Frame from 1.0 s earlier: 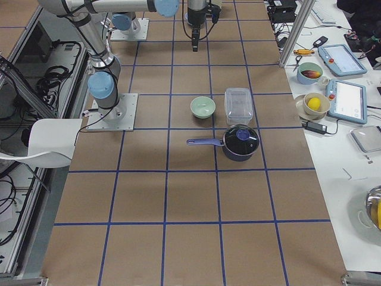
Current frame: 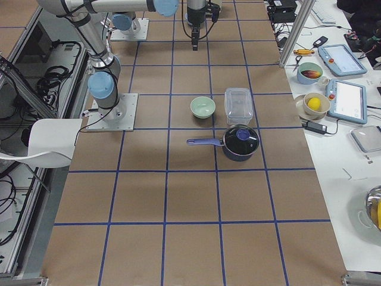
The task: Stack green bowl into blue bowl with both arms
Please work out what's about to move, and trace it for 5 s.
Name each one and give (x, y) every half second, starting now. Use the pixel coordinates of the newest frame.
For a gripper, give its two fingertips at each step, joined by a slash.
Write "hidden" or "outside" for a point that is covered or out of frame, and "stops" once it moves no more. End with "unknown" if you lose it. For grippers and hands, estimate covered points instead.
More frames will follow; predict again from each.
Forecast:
green bowl: (203, 107) (203, 107) (203, 107) (203, 107) (203, 107) (204, 104) (205, 102) (207, 99) (209, 86) (211, 67) (211, 56)
blue bowl: hidden (194, 17) (194, 17) (194, 17) (193, 17) hidden hidden hidden (211, 61) stops
left gripper: outside outside outside (193, 21)/(194, 19) (195, 22)/(195, 21) (201, 34)/(201, 33) (207, 47)/(207, 45) (212, 59)/(212, 57) (220, 42)/(219, 40) outside outside
right gripper: (195, 51)/(195, 48) (207, 62)/(207, 60) (218, 84)/(218, 81) (224, 101)/(226, 98) (225, 110)/(228, 108) (221, 110)/(223, 108) (217, 111)/(219, 109) (213, 111)/(214, 110) (215, 98)/(217, 97) (215, 77)/(216, 76) (214, 63)/(215, 61)

